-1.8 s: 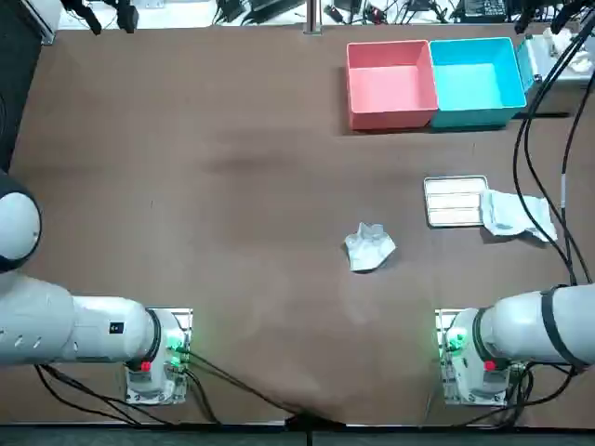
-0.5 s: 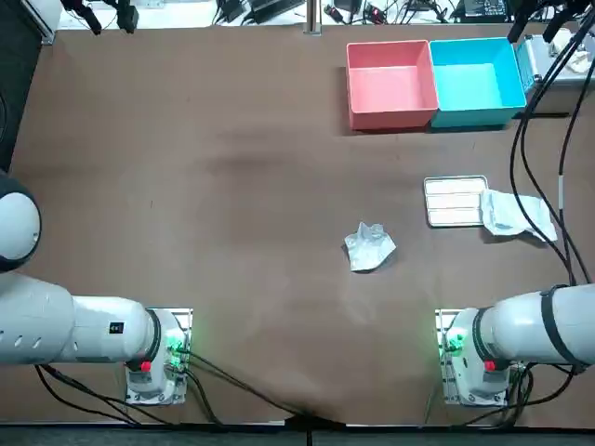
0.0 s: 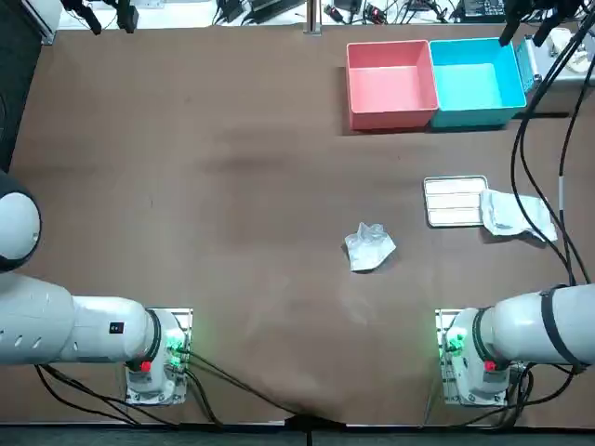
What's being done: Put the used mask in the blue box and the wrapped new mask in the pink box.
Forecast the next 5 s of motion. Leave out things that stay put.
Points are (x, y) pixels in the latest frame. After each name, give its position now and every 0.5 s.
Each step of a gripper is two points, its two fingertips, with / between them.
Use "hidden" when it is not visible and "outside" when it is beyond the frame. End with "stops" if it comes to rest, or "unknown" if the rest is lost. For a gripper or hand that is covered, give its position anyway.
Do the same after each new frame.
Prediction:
crumpled white used mask: (369, 247) (369, 247) (369, 247) (369, 247) (369, 248) (369, 249) (373, 220) (378, 176) (413, 115) (440, 80) (453, 73)
right gripper: (503, 45)/(537, 46) (460, 97)/(490, 94) (417, 150)/(443, 142) (375, 203)/(396, 190) (372, 222)/(386, 213) (370, 242)/(376, 236) (378, 219)/(382, 215) (392, 176)/(396, 173) (428, 120)/(432, 117) (454, 88)/(458, 86) (466, 81)/(471, 81)

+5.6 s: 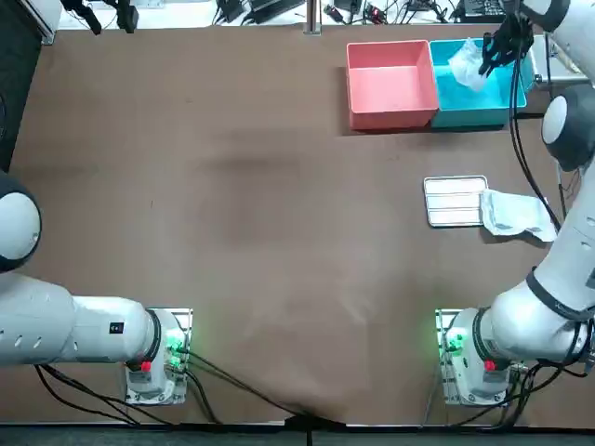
crumpled white used mask: (469, 65) (470, 82) (470, 82) (470, 82) (470, 82) hidden (470, 82) stops
right gripper: (481, 73)/(486, 75) (478, 80)/(492, 86) (487, 63)/(511, 72) (477, 102)/(506, 101) (468, 145)/(498, 137) (461, 191)/(489, 180) (464, 211)/(490, 199) (474, 218)/(498, 208) (482, 220)/(507, 212) (487, 215)/(510, 207) (493, 216)/(511, 212)

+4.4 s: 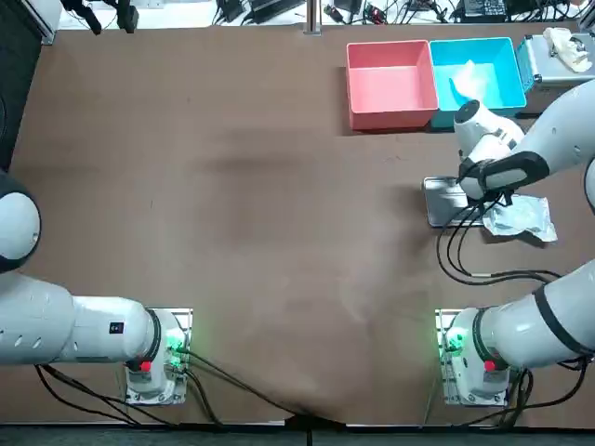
plastic-wrapped light blue mask: (518, 216) (522, 216) (527, 214) (527, 204) (507, 175) (475, 137) (442, 98) (412, 80) (388, 78) (384, 76) (394, 78)
right gripper: (486, 215)/(510, 205) (491, 216)/(510, 213) (503, 211)/(514, 208) (514, 196)/(520, 194) (512, 160)/(519, 159) (483, 122)/(489, 121) (453, 84)/(459, 83) (418, 65)/(423, 64) (392, 65)/(398, 65) (392, 68)/(397, 67) (400, 69)/(405, 68)

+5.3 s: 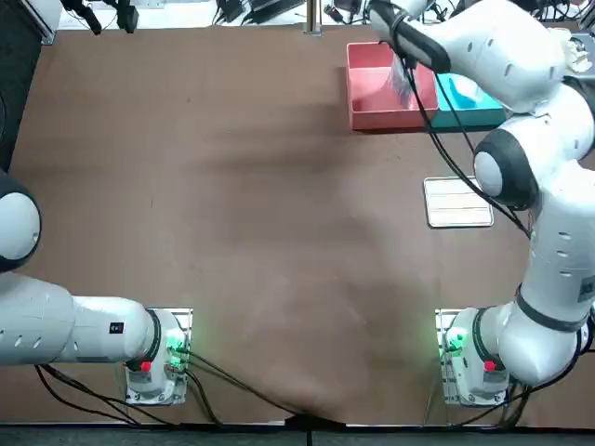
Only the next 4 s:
plastic-wrapped light blue mask: (402, 80) (398, 79) (395, 79) (390, 82) (385, 89) stops
right gripper: (405, 70)/(411, 69) (397, 68)/(409, 69) (389, 65)/(407, 70) (386, 56)/(409, 63) (401, 35)/(427, 42) (433, 30)/(462, 32) (465, 33)/(496, 32) (493, 36)/(525, 34) (511, 36)/(545, 35)

